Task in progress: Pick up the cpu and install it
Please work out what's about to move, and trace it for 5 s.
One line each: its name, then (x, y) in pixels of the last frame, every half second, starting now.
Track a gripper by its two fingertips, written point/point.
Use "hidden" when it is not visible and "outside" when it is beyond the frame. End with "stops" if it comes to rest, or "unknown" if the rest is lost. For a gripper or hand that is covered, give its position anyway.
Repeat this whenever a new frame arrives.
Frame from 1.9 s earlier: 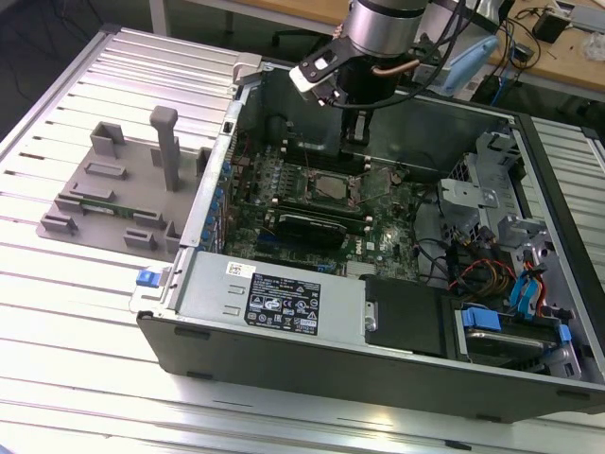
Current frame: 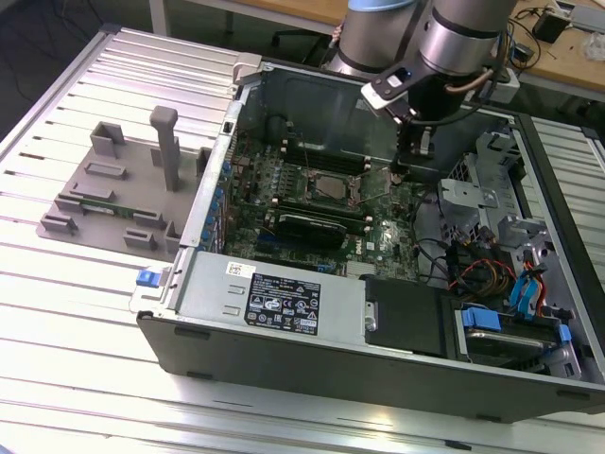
metal CPU socket load plate: (374, 184) (374, 184) (374, 184) (374, 184) (374, 184) (374, 184) (374, 183) (373, 182) (369, 180) (364, 178) (359, 177)
black robot gripper: (395, 175)/(396, 171) (396, 179)/(397, 175) (397, 183)/(398, 179) (398, 186)/(399, 183) (397, 188)/(398, 184) (397, 188)/(398, 184) (396, 188)/(397, 184) (395, 187)/(395, 183) (388, 185)/(388, 181) (379, 182)/(380, 179) (372, 180)/(373, 177)

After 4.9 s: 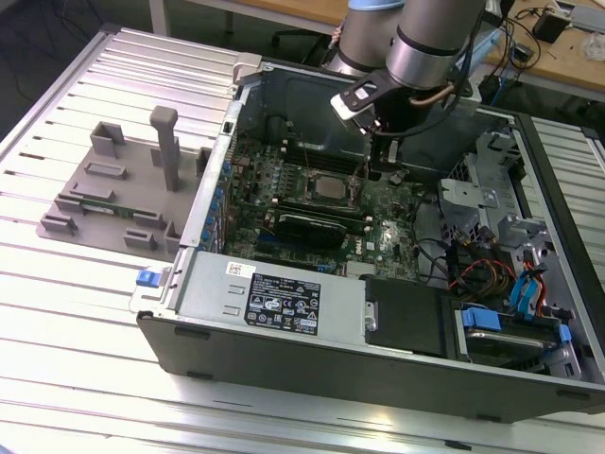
metal CPU socket load plate: (360, 177) (353, 180) (345, 182) (338, 185) (332, 187) stops
black robot gripper: (372, 181)/(373, 177) (370, 180)/(371, 176) (368, 179)/(369, 175) (366, 178)/(367, 175) (363, 178)/(364, 174) (357, 177)/(358, 173) (351, 178)/(352, 175) (346, 180)/(347, 176) (341, 182)/(342, 178) stops

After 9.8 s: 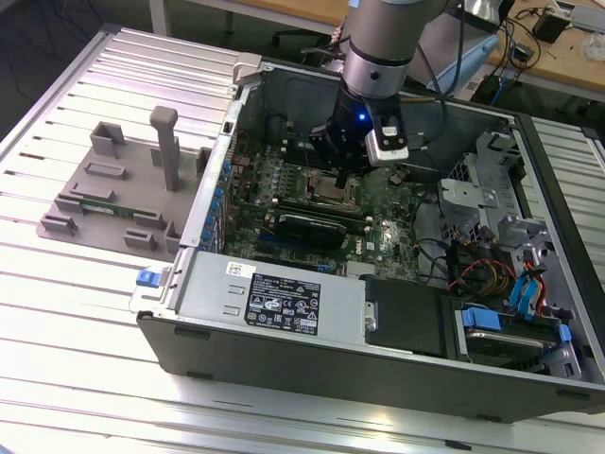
black robot gripper: (337, 188)/(341, 187) (338, 189)/(342, 188) (338, 189)/(342, 189) (332, 187)/(336, 187) (330, 187)/(334, 187) (325, 187)/(329, 187) (319, 188)/(323, 188) (313, 189)/(317, 189) (311, 189)/(314, 189) stops

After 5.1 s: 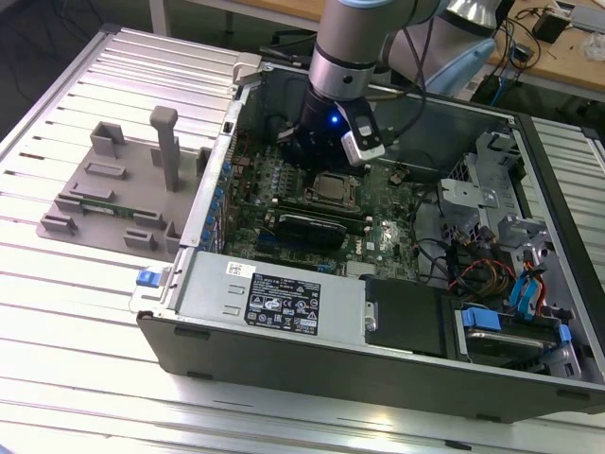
black robot gripper: (306, 187)/(310, 187) (307, 184)/(311, 184) (308, 183)/(312, 183) (312, 183)/(315, 183) (318, 184)/(321, 184) (324, 183)/(328, 183) (330, 181)/(334, 181) (337, 180)/(340, 180) stops

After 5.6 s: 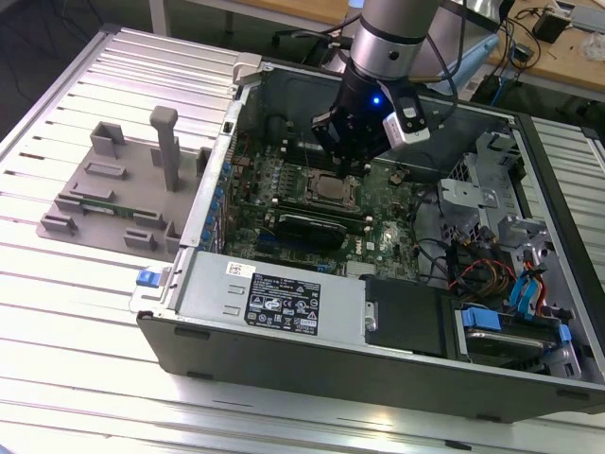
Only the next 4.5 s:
black robot gripper: (339, 179)/(343, 179) (330, 176)/(334, 176) (320, 174)/(324, 174) (308, 170)/(312, 170) (295, 164)/(299, 164) (289, 161)/(293, 161) (288, 158)/(291, 158) (289, 155)/(293, 155) stops

